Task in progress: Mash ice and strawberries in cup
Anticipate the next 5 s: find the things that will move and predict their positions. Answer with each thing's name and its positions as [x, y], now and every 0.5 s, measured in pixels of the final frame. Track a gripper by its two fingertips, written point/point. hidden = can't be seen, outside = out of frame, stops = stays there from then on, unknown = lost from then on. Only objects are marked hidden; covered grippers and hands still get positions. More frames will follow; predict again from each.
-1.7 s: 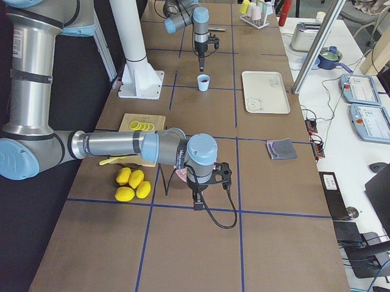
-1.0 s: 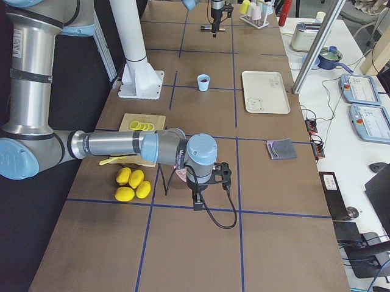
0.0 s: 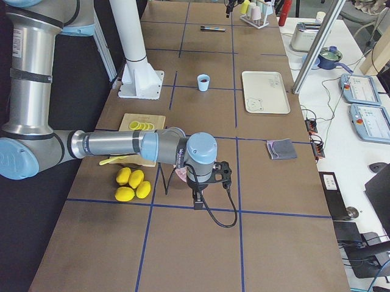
metal muddler with black tip: [213, 29] [213, 29] [213, 29] [213, 29] [213, 28] [214, 28] [217, 27] [220, 27] [220, 31] [215, 41] [209, 50]
robot's left gripper: [231, 14]/[228, 19] [231, 18]/[229, 23] [226, 22]/[224, 27] [222, 26]/[220, 31] [221, 28]/[219, 32] [222, 29]/[221, 31] [228, 27]/[226, 28] [231, 24]/[229, 25] [226, 33]/[222, 32] [217, 44]/[213, 44] [211, 47]/[207, 48]

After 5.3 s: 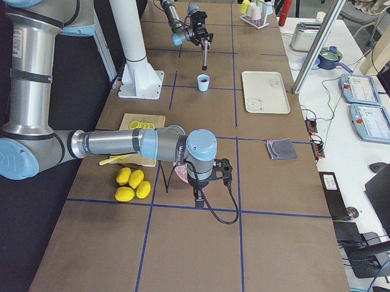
metal muddler with black tip: [205, 55] [203, 61] [202, 65] [202, 68] [202, 70] [202, 69] [203, 57] [204, 44] [206, 36] [207, 28] [209, 20]
robot's left gripper: [207, 49]/[203, 49] [206, 54]/[201, 55] [204, 59]/[199, 60] [205, 63]/[200, 64] [204, 65]/[199, 66] [205, 60]/[201, 61] [213, 48]/[208, 49] [211, 38]/[207, 39] [208, 35]/[205, 36] [212, 32]/[210, 33] [220, 16]/[220, 19]

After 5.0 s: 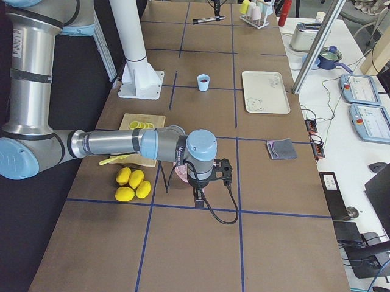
metal muddler with black tip: [209, 20] [218, 13] [218, 16] [218, 19] [218, 23] [218, 25] stops
robot's left gripper: [220, 16]/[220, 19] [227, 12]/[227, 15] [229, 17]/[229, 19] [228, 22]/[228, 24] [225, 23]/[225, 25] [225, 23]/[225, 26] [225, 22]/[224, 27] [228, 15]/[227, 20] [229, 1]/[227, 5] outside outside

